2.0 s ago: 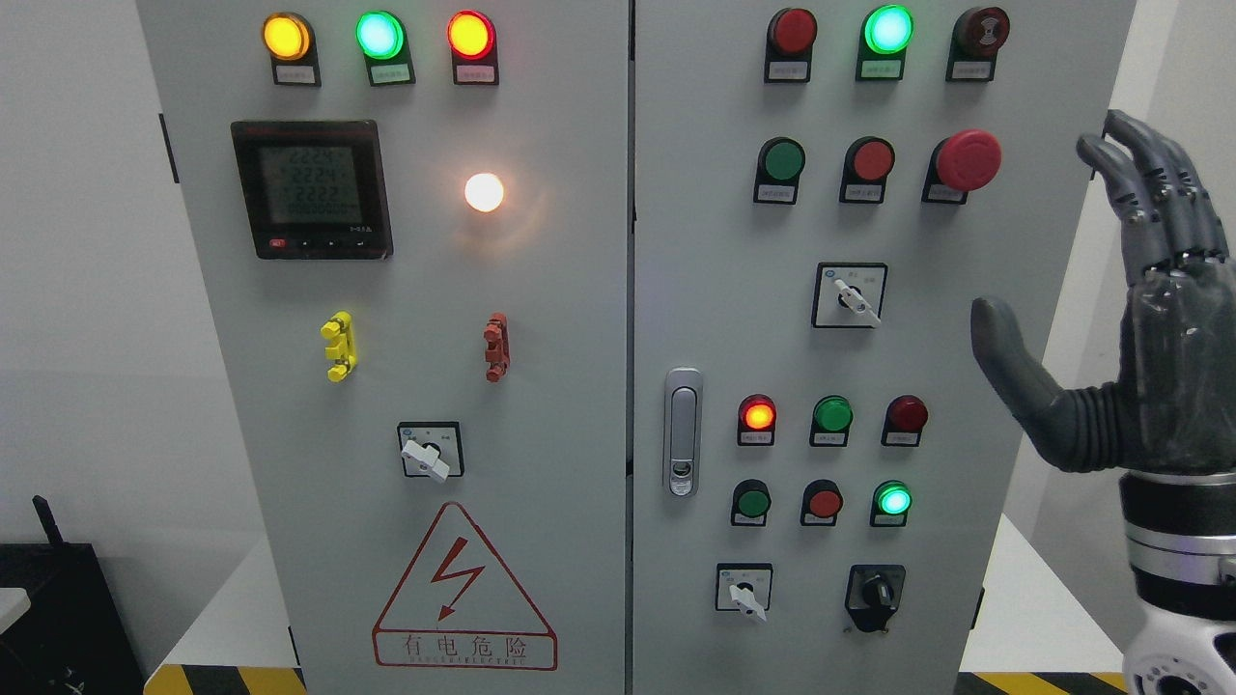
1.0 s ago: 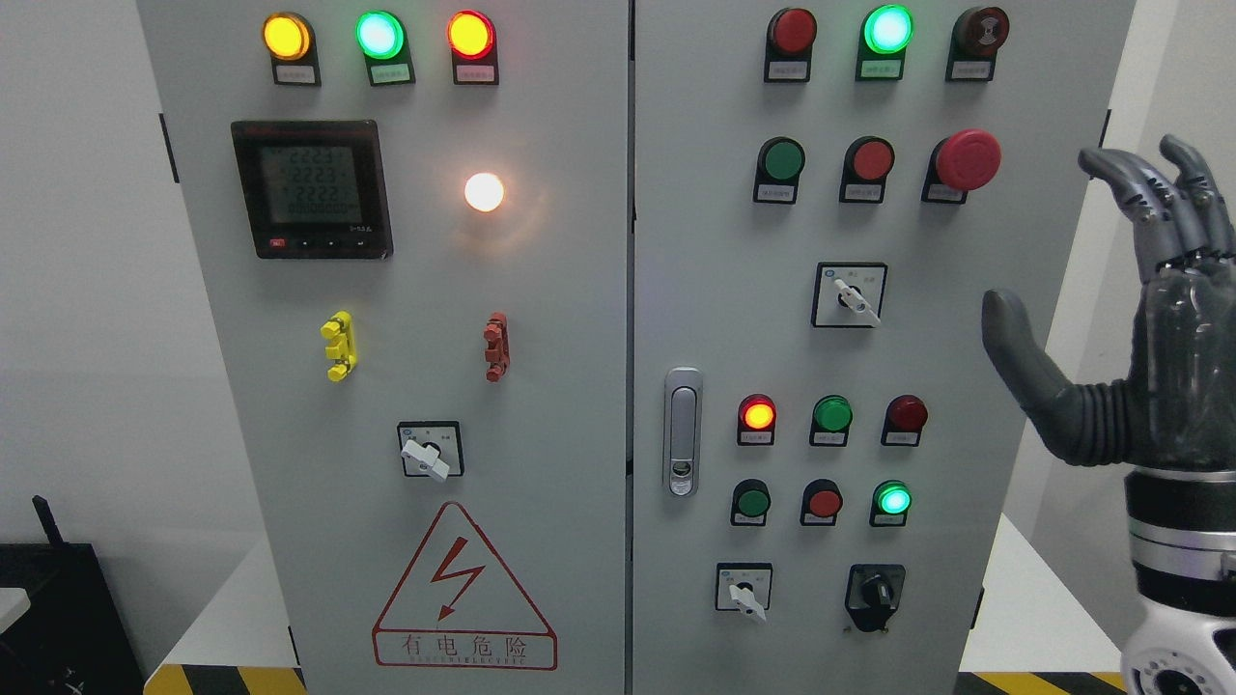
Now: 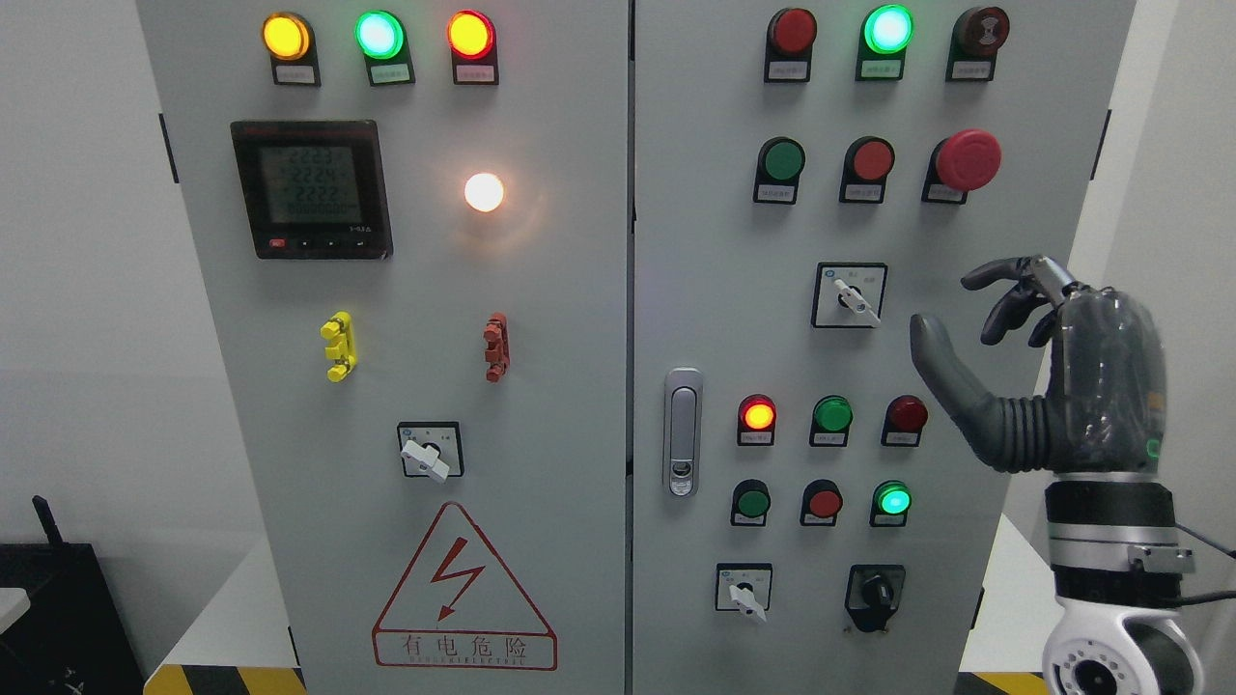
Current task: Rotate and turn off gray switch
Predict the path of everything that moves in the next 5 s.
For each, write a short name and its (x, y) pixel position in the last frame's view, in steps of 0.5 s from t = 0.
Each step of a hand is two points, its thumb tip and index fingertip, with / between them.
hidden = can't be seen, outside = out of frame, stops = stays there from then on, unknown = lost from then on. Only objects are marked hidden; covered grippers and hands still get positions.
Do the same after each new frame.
gray five-fingered robot hand: (921, 320)/(964, 282) (875, 336)/(923, 307) (867, 336)/(914, 313) (864, 323)/(909, 306) (861, 313)/(906, 301) (854, 313)/(899, 304) (839, 315)/(885, 307) (834, 314)/(882, 309) (834, 313)/(881, 311) stops

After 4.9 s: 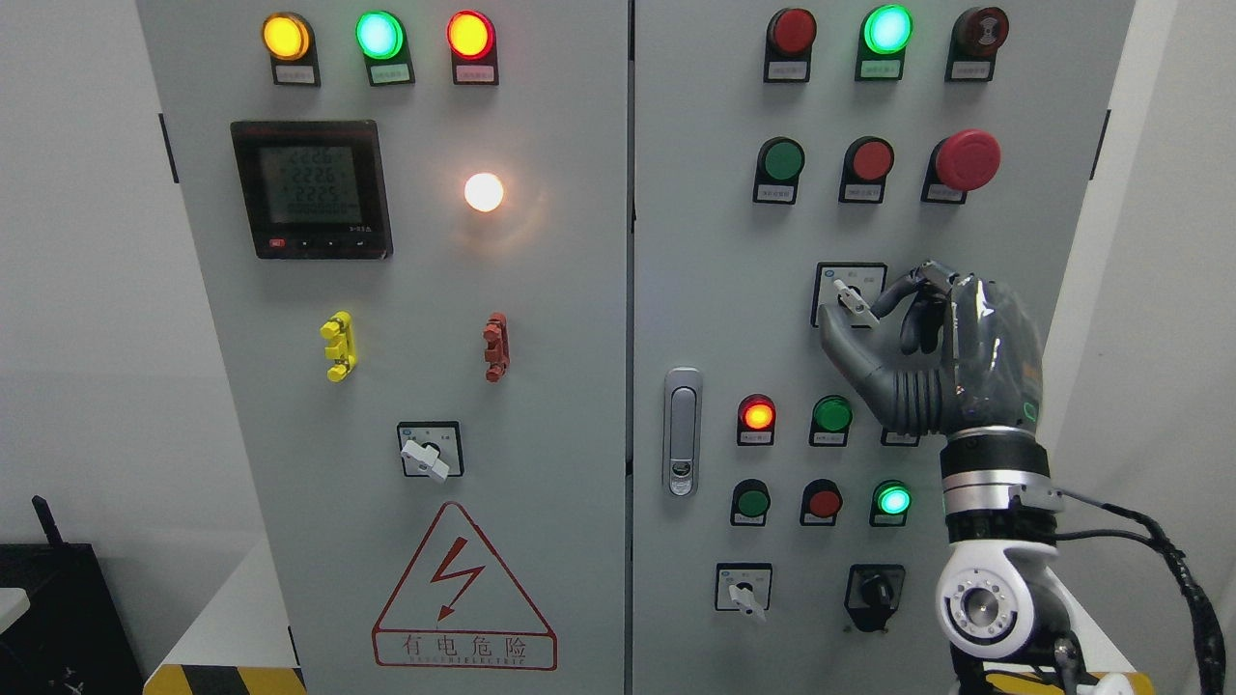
gray five-fingered robot hand: (828, 311)/(873, 313) (827, 309)/(871, 313) (823, 306)/(869, 311) (821, 304)/(868, 311) (819, 302)/(866, 311) (817, 298)/(862, 311) (818, 294)/(860, 311) (819, 291)/(857, 313) stops

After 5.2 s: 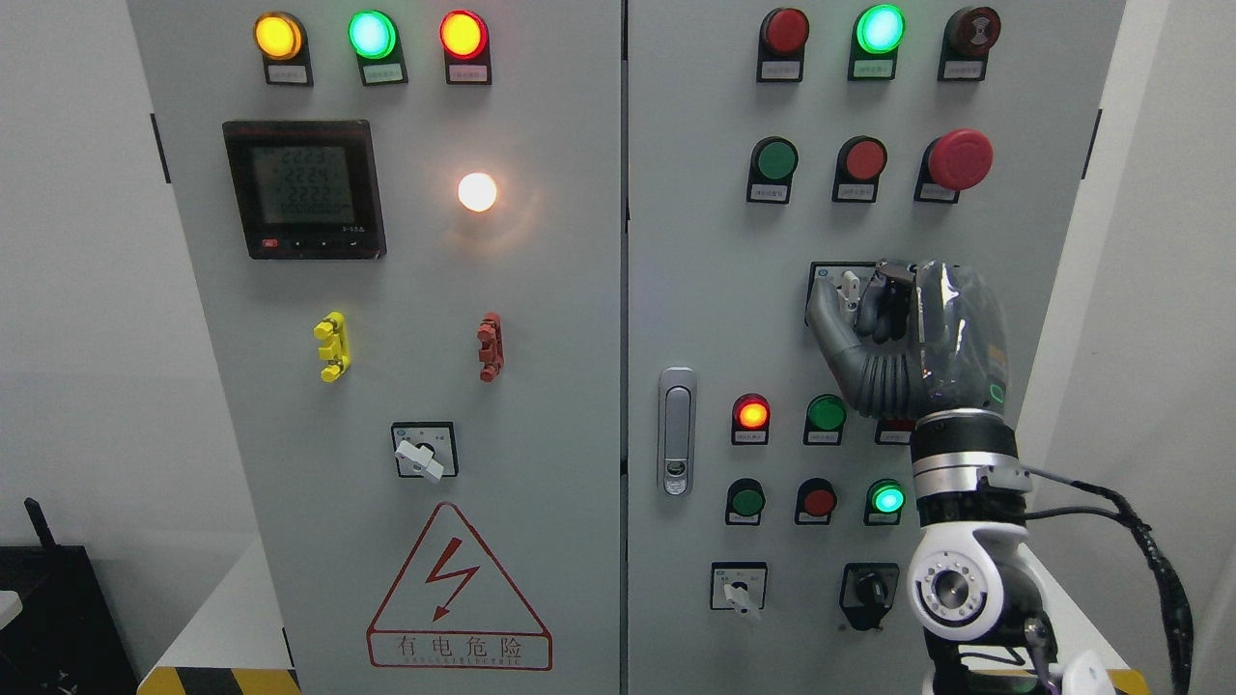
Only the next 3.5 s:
gray five-fingered robot hand: (821, 282)/(861, 324) (823, 278)/(861, 322) (823, 276)/(861, 320) (825, 276)/(859, 319) (828, 278)/(856, 311) (861, 286)/(890, 319) (874, 329)/(906, 306) (887, 373)/(921, 294)

